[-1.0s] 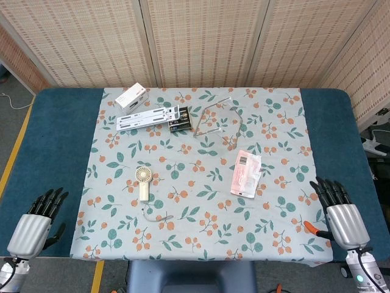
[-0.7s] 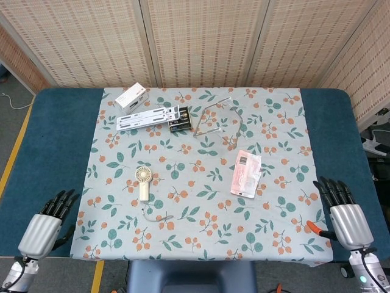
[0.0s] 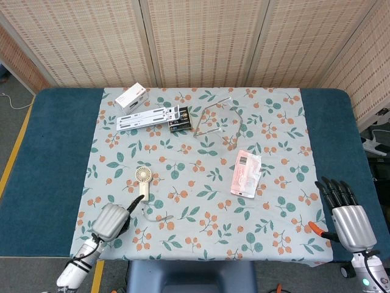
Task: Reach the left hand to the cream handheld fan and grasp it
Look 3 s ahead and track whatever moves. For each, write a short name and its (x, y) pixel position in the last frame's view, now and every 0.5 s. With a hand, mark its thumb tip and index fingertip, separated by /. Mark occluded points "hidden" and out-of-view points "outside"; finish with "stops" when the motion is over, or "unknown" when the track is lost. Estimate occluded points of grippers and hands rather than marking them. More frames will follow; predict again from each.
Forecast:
left hand: (129, 218)/(144, 195) (139, 208)/(152, 184) (132, 208)/(144, 185) stops

